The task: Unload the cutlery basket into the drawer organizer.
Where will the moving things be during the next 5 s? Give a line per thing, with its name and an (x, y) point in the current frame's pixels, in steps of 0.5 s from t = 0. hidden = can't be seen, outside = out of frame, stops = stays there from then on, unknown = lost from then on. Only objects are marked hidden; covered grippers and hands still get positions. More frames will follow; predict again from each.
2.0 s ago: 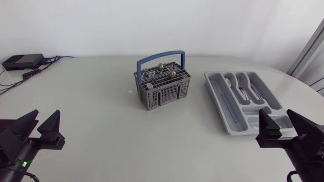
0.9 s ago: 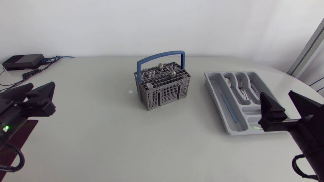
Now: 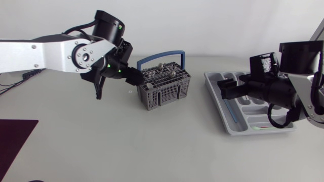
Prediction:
gray cutlery basket with blue handle: (163, 84) (162, 83) (161, 82) (160, 96) (154, 105) (154, 105) (154, 105) (155, 104) (156, 101) stops
white plastic spoon: (151, 94) (151, 93) (151, 92) (144, 107) (135, 118) (135, 118) (135, 118) (135, 115) (134, 110) stops
shiny metal teaspoon: (172, 82) (172, 82) (171, 80) (169, 95) (163, 107) stops
metal spoon: (161, 75) (160, 75) (159, 73) (158, 86) (154, 94) (154, 94) (155, 94) (157, 93) (160, 92) stops
robot's left gripper: (127, 75) (135, 75) (139, 69) (132, 83) (124, 91) (92, 86) (115, 109) (124, 96) (127, 91) (128, 94) (110, 88)
robot's right gripper: (231, 81) (212, 82) (206, 86) (205, 86) (205, 88) (207, 92) (199, 97) (189, 102) (189, 104) (190, 101) (199, 95)

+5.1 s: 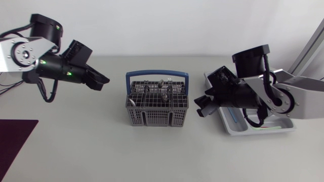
white plastic spoon: (136, 110) (136, 110) (136, 110) (136, 110) (136, 110) (133, 105) (130, 97) (126, 89) (141, 78) (177, 87) (195, 98)
robot's left gripper: (105, 82) (116, 88) (121, 106) (127, 100) (127, 103) (128, 103) (124, 97) (119, 86) (113, 67) (159, 89) (174, 91)
robot's right gripper: (202, 97) (205, 107) (197, 118) (191, 122) (184, 125) (183, 125) (181, 128) (184, 128) (198, 121) (211, 110) (198, 98)

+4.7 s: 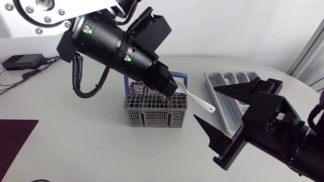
white plastic spoon: (193, 96) (196, 99) (196, 103) (195, 107) (211, 110) (237, 111) (262, 112) (263, 118) (264, 123) (265, 128) (265, 128)
robot's left gripper: (171, 88) (173, 91) (173, 93) (174, 92) (156, 63) (150, 80) (148, 84) (148, 86) (148, 91) (154, 94) (157, 112)
robot's right gripper: (209, 105) (193, 99) (192, 101) (192, 105) (214, 118) (243, 119) (257, 112) (268, 108) (264, 121) (266, 109) (253, 122)

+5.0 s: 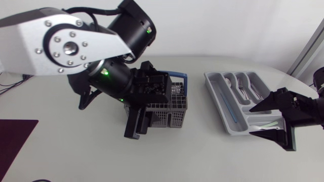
shiny metal teaspoon: hidden (163, 106) (163, 106) (163, 106) (163, 106) (163, 106) hidden (163, 106) (163, 106) (163, 102) (163, 97)
robot's left gripper: (157, 112) (159, 104) (162, 100) (161, 103) (161, 99) (158, 96) (166, 90) (162, 91) (160, 97) (159, 91) (159, 84)
robot's right gripper: (253, 122) (222, 143) (218, 152) (218, 155) (219, 157) (221, 160) (219, 162) (220, 166) stops

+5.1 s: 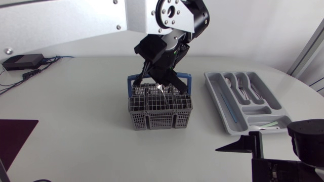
shiny metal teaspoon: (164, 96) (161, 92) (160, 87) (166, 88) (180, 97) (186, 99) (187, 97) (187, 98) (191, 102) (216, 114) (243, 124)
robot's left gripper: (158, 82) (154, 79) (151, 73) (159, 74) (167, 85) (168, 85) (168, 85) (167, 86) (170, 81) (151, 69) (133, 80)
robot's right gripper: (220, 168) (220, 169) (220, 164) (209, 124) (195, 105) (186, 95) (184, 98) (183, 99) (184, 105) (221, 115) (241, 129)

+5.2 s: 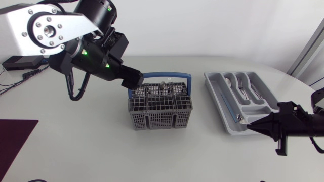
shiny metal teaspoon: (251, 127) (264, 120) (264, 124) stops
metal spoon: (163, 94) (163, 94) (163, 94) (163, 94) (163, 94) (163, 94) (163, 94) (163, 94) (162, 95) (165, 100) (170, 104)
robot's left gripper: (127, 81) (122, 82) (120, 85) (116, 87) (108, 89) (103, 106) (115, 119) (126, 129) (124, 123) (123, 105) (122, 99)
robot's right gripper: (250, 127) (266, 120) (266, 123) (265, 121) (263, 115) (228, 104) (205, 94) (195, 81) (186, 86) (186, 103) (202, 96)

